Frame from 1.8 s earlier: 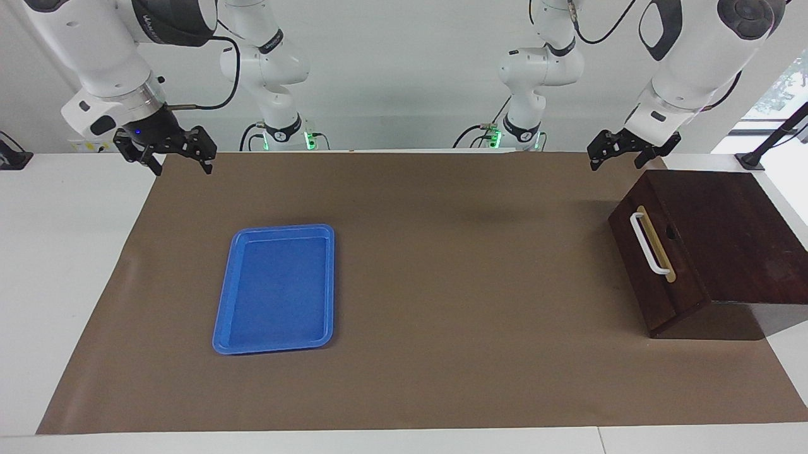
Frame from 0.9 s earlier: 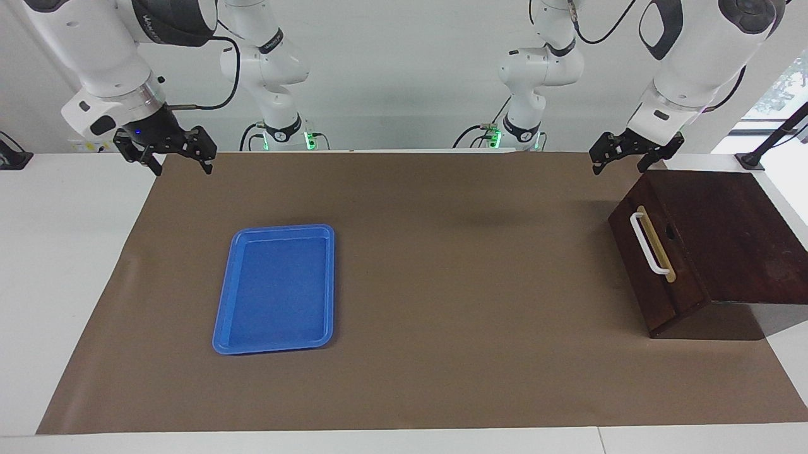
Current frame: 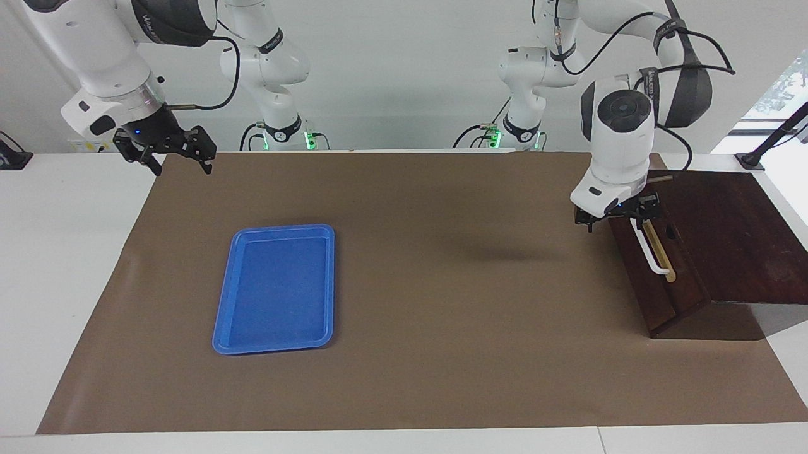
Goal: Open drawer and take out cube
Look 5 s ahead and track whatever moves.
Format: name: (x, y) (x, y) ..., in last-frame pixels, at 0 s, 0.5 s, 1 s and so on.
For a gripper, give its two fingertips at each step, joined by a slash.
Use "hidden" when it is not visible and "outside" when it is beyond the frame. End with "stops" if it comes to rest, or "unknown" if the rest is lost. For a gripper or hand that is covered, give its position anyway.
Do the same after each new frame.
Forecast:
yellow cube: hidden hidden hidden hidden (667, 243) (651, 243) (640, 242) stops
wooden drawer with white handle: (698, 245) (698, 245) (698, 245) (696, 245) (669, 245) (647, 245) (636, 245) stops
robot's left gripper: (592, 227)/(637, 224) (608, 251)/(652, 248) (609, 254)/(651, 252) (609, 255)/(651, 253) (578, 263)/(618, 257) (549, 260)/(587, 255) (540, 259)/(578, 253) (549, 252)/(589, 243) (624, 245)/(661, 228) (627, 252)/(659, 236) (619, 247)/(651, 231)
robot's right gripper: (161, 172)/(207, 170) (162, 172)/(208, 171) (164, 172)/(210, 171) (166, 172)/(211, 172) (193, 168)/(230, 176) (261, 170)/(285, 188) (314, 193)/(325, 216) (350, 212)/(348, 242) (371, 210)/(368, 240) (377, 207)/(375, 236) (377, 200)/(382, 228)

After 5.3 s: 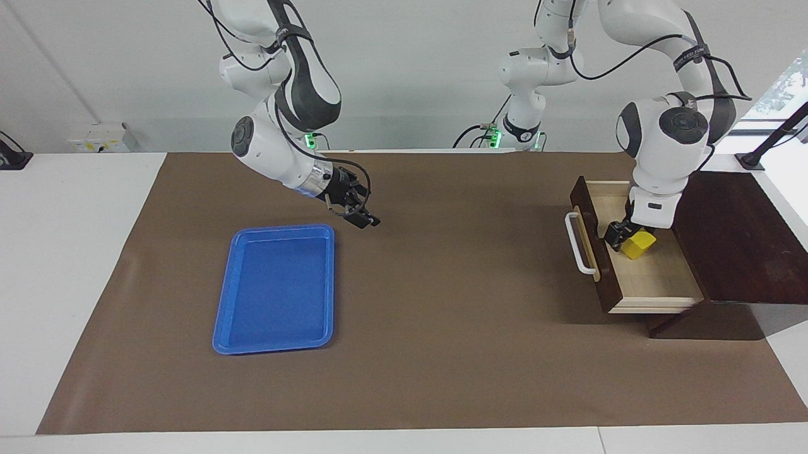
yellow cube: (636, 242) (633, 247) (634, 248) (633, 238) (584, 216) (487, 220) (432, 218) (418, 217) stops
robot's left gripper: (617, 248)/(647, 233) (622, 253)/(647, 237) (629, 257)/(651, 242) (646, 245)/(661, 232) (595, 226)/(598, 208) (504, 231)/(499, 213) (436, 226)/(432, 209) stops
robot's right gripper: (369, 195)/(377, 222) (369, 205)/(377, 233) (381, 214)/(386, 243) (380, 215)/(385, 244) (384, 215)/(387, 246) (396, 210)/(401, 240) (409, 214)/(416, 242) (411, 215)/(419, 243) (412, 215)/(420, 243) (417, 221)/(422, 237) (417, 221)/(421, 237)

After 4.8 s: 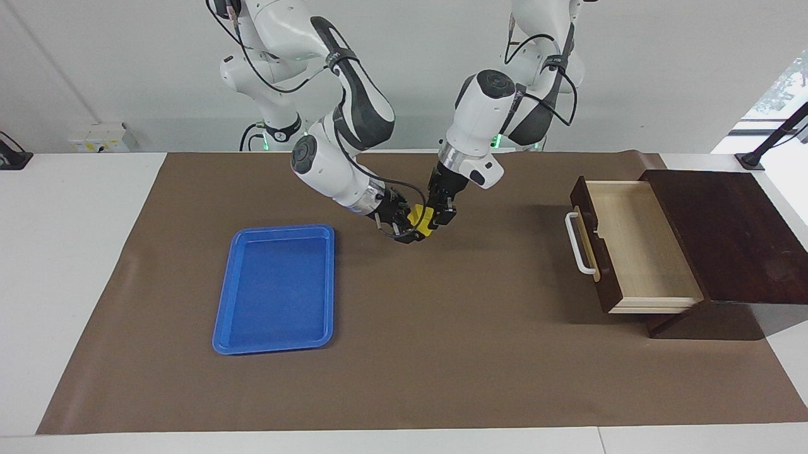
yellow cube: (423, 219) (421, 222) (372, 237) (305, 253) (287, 262) (285, 262) stops
wooden drawer with white handle: (636, 245) (636, 245) (636, 245) (649, 245) (692, 245) stops
robot's left gripper: (432, 229)/(428, 212) (445, 234)/(438, 206) (543, 261)/(531, 231) (611, 268)/(597, 240) (668, 263)/(652, 236) (650, 256)/(641, 228) (614, 198)/(633, 175) (593, 182)/(629, 174) (588, 167)/(627, 166) (594, 167)/(635, 167) (591, 172)/(631, 172)
robot's right gripper: (417, 221)/(421, 238) (417, 222)/(421, 239) (368, 238)/(369, 257) (302, 252)/(301, 271) (291, 261)/(292, 278) (287, 261)/(289, 278) (278, 257)/(282, 284) (279, 254)/(283, 283) (258, 232)/(265, 260) (213, 209)/(239, 224) (164, 173)/(208, 174)

